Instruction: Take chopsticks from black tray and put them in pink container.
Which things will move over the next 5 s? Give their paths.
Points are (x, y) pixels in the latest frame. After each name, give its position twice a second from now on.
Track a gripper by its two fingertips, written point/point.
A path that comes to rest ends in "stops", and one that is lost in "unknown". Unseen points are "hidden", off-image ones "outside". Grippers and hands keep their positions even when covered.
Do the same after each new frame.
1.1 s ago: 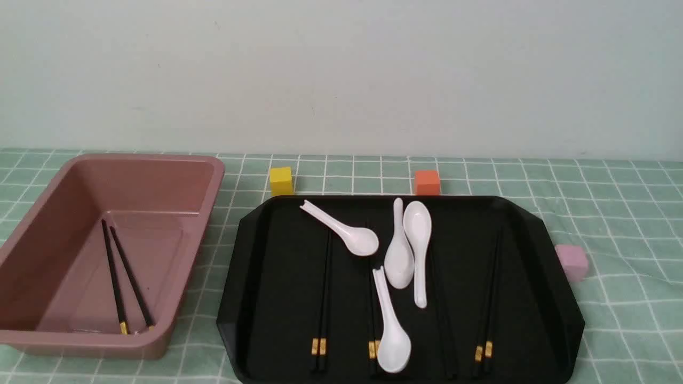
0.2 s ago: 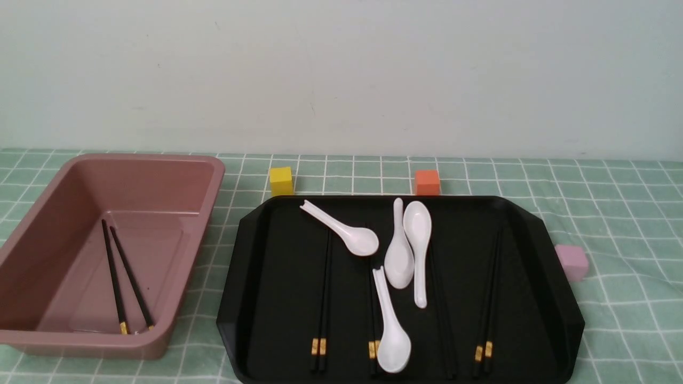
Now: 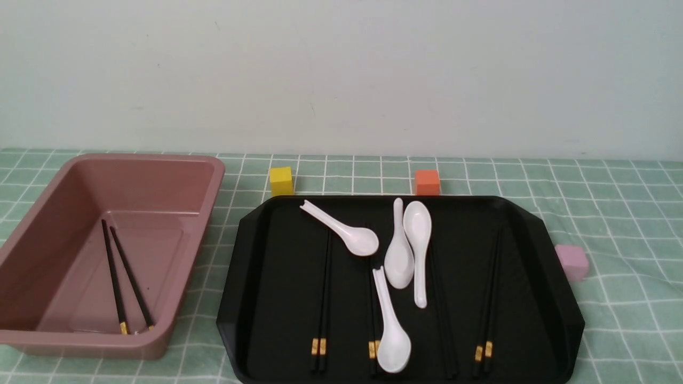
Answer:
pair of black chopsticks with gold bands: (323, 301) (323, 301) (323, 301) (323, 301) (323, 301) (323, 301) (296, 292) (214, 264) (131, 236) (103, 251) (108, 278)
robot's left gripper: outside outside (13, 310)/(13, 310) outside (294, 296)/(302, 296) (328, 290)/(357, 290) (321, 307)/(348, 305) (313, 305)/(324, 305) (148, 206)/(161, 204) (115, 249)/(129, 246) (93, 246)/(114, 242)

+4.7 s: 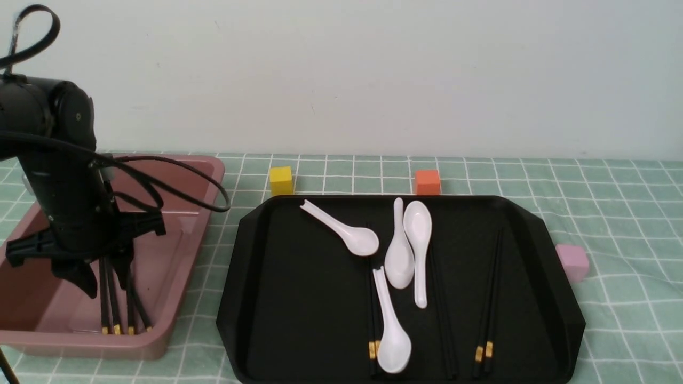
robot's left gripper: (110, 262)/(137, 257) (73, 249)/(82, 247) (68, 337)/(69, 337) outside outside (21, 360)/(22, 360) outside outside stops

